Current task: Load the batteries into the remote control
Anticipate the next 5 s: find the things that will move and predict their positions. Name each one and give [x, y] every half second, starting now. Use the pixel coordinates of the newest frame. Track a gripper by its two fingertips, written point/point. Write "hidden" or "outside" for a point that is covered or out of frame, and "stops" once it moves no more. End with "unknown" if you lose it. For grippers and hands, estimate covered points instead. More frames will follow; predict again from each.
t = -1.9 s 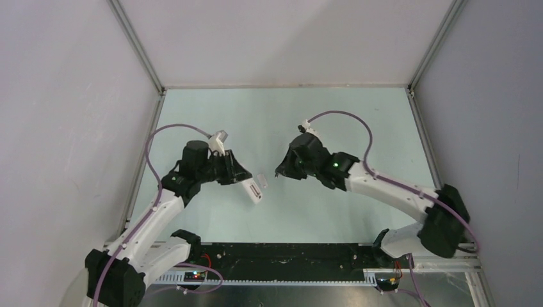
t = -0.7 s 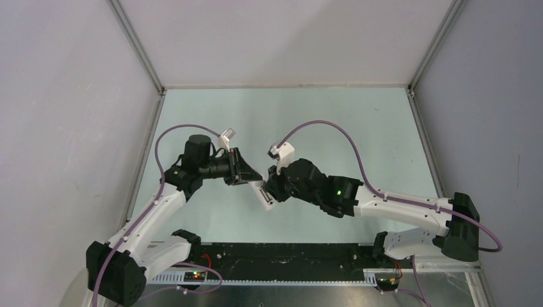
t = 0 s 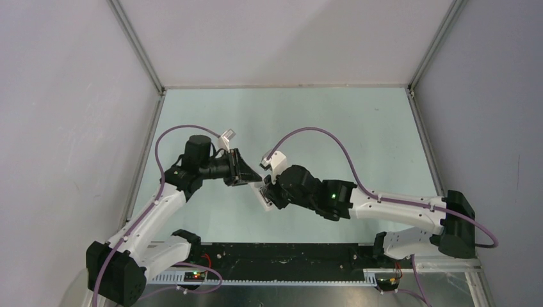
white remote control: [260, 194] [260, 194] [260, 194] [260, 193] [261, 188] [261, 186] [260, 185] [260, 184] [259, 181] [260, 175] [262, 173]
black battery: [266, 199] [265, 199] [265, 199] [266, 198] [266, 192] [266, 190] [266, 189] [265, 188] [264, 186] [265, 180] [267, 178]
robot's left gripper: [259, 180]/[261, 179] [258, 181]/[261, 180] [258, 181]/[261, 179] [259, 180]/[261, 179] [259, 175]/[261, 174] [258, 173]/[261, 171] [258, 172]/[260, 171] [258, 172]/[260, 170] [258, 170]/[260, 168] [257, 162]/[260, 160] [259, 157]/[261, 155]
robot's right gripper: [266, 193]/[266, 192] [265, 194]/[266, 194] [265, 194]/[269, 191] [262, 193]/[281, 184] [267, 179]/[285, 191] [262, 176]/[274, 196] [262, 178]/[270, 198] [263, 181]/[269, 197] [262, 180]/[269, 195] [261, 173]/[267, 186] [260, 165]/[265, 175]

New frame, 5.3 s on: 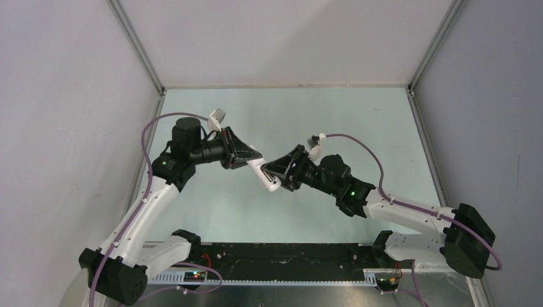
white remote control: [263, 171] [263, 172] [262, 175] [260, 176] [258, 178] [255, 180] [261, 186] [266, 194] [267, 195] [267, 187] [259, 157]
black battery: [268, 176] [268, 178] [266, 181] [264, 184] [261, 188] [259, 192] [267, 197] [274, 204] [275, 205] [276, 195] [272, 161]
robot's left gripper: [260, 158]/[262, 156] [261, 160]/[263, 157] [260, 162]/[262, 161] [259, 168]/[261, 168] [258, 170]/[259, 171] [257, 171]/[258, 174] [257, 169]/[259, 176] [263, 188]/[263, 195] [267, 195]/[267, 199] [267, 186]/[268, 188] [257, 155]/[259, 159]
robot's right gripper: [263, 165]/[268, 174] [266, 165]/[272, 173] [277, 158]/[284, 168] [267, 188]/[274, 181] [256, 203]/[261, 195] [258, 201]/[259, 199] [272, 205]/[273, 202] [280, 214]/[280, 211] [281, 215]/[281, 212] [281, 206]/[288, 189] [287, 155]/[298, 165]

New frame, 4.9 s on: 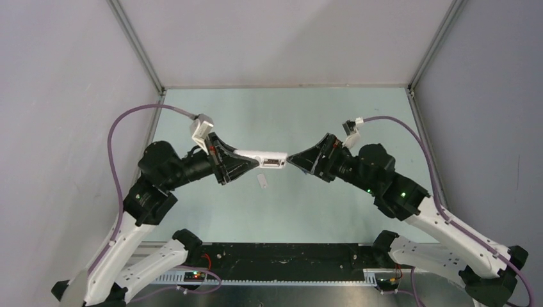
white remote control: [259, 159] [265, 149] [264, 145] [264, 147] [268, 156] [273, 167] [277, 176] [272, 176] [263, 172] [250, 168] [248, 168]
black battery: [271, 162] [277, 150] [277, 145] [276, 146] [279, 154] [283, 165] [284, 174] [279, 172] [269, 167] [255, 161] [253, 162]
robot's left gripper: [257, 157]/[259, 161] [261, 148]/[264, 152] [262, 145]/[266, 149] [261, 146]/[265, 150] [260, 154]/[269, 164] [267, 165]/[280, 179] [281, 182]/[283, 185] [278, 185]/[281, 188] [261, 181]/[264, 182] [250, 177]/[254, 177] [248, 176]/[252, 176]
robot's right gripper: [289, 158]/[301, 164] [285, 133]/[285, 155] [274, 133]/[272, 152] [270, 136]/[268, 148] [272, 142]/[273, 153] [282, 154]/[287, 163] [280, 165]/[287, 172] [285, 162]/[299, 175] [303, 168]/[319, 170] [298, 170]/[309, 167] [300, 170]/[307, 168]

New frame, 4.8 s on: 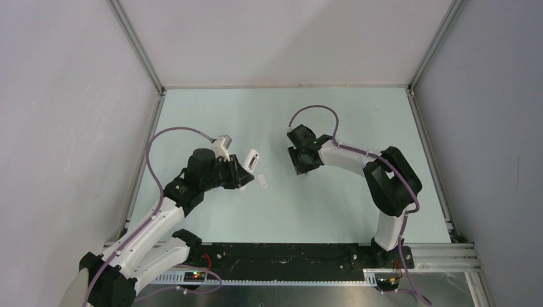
white remote control: [249, 169] [247, 168] [244, 163] [241, 159] [237, 150] [234, 147] [248, 145] [250, 149] stops
black battery: [253, 162] [252, 161] [249, 157] [245, 152] [241, 143] [239, 138] [250, 136] stops
blue battery: [304, 170] [304, 170] [297, 160] [291, 150] [290, 146] [290, 148] [282, 145] [271, 136] [259, 134] stops
robot's left gripper: [249, 176]/[253, 176] [248, 176]/[251, 175] [248, 176]/[252, 175] [245, 172]/[249, 172] [241, 157]/[244, 157] [240, 154]/[243, 154] [253, 152]/[254, 152] [256, 156]/[257, 155] stops
robot's right gripper: [299, 172]/[307, 169] [301, 167]/[306, 166] [303, 167]/[304, 167] [295, 145]/[296, 144] [290, 145]/[291, 144] [290, 147]/[291, 146] [283, 141]/[283, 141] [272, 132]/[273, 132] [258, 131]/[259, 130] stops

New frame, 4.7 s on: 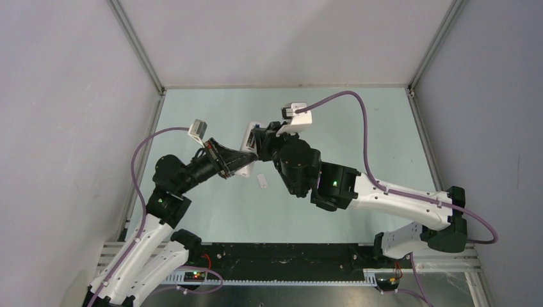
white remote control: [249, 149] [250, 150] [251, 150] [251, 150] [251, 152] [252, 153] [252, 155] [253, 158] stops
black battery: [251, 139] [252, 140] [252, 140] [253, 141] [253, 142] [253, 144] [254, 145] [255, 148] stops
blue battery: [257, 134] [257, 135] [258, 136] [258, 138] [257, 141] [257, 143] [256, 146] [258, 148] stops
robot's left gripper: [256, 156]/[256, 154] [257, 156]/[257, 155] [257, 156]/[257, 155] [257, 156]/[257, 155] [257, 155]/[257, 154] [257, 155]/[257, 154] [259, 160]/[259, 158] [260, 162]/[260, 161] stops
robot's right gripper: [257, 128]/[258, 128] [256, 129]/[257, 129] [256, 135]/[257, 135] [256, 136]/[261, 136] [250, 136]/[271, 135] [268, 118]/[279, 118] [256, 138]/[268, 129] [259, 143]/[268, 135] [260, 140]/[267, 134] [260, 140]/[264, 136] [257, 141]/[262, 137]

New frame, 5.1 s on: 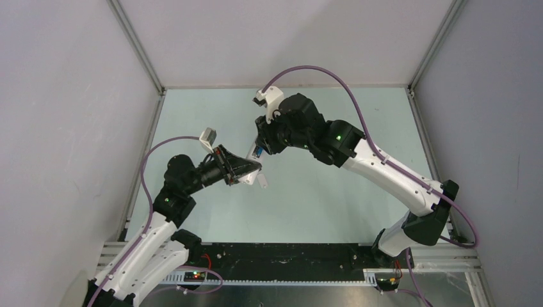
robot's right gripper: [257, 141]/[262, 137] [256, 143]/[260, 140] [257, 144]/[261, 142] [255, 145]/[259, 143] [255, 147]/[259, 145] [255, 147]/[259, 146] [256, 145]/[258, 144] [258, 145]/[260, 144] [254, 146]/[266, 142] [253, 144]/[269, 140] [257, 148]/[273, 145]

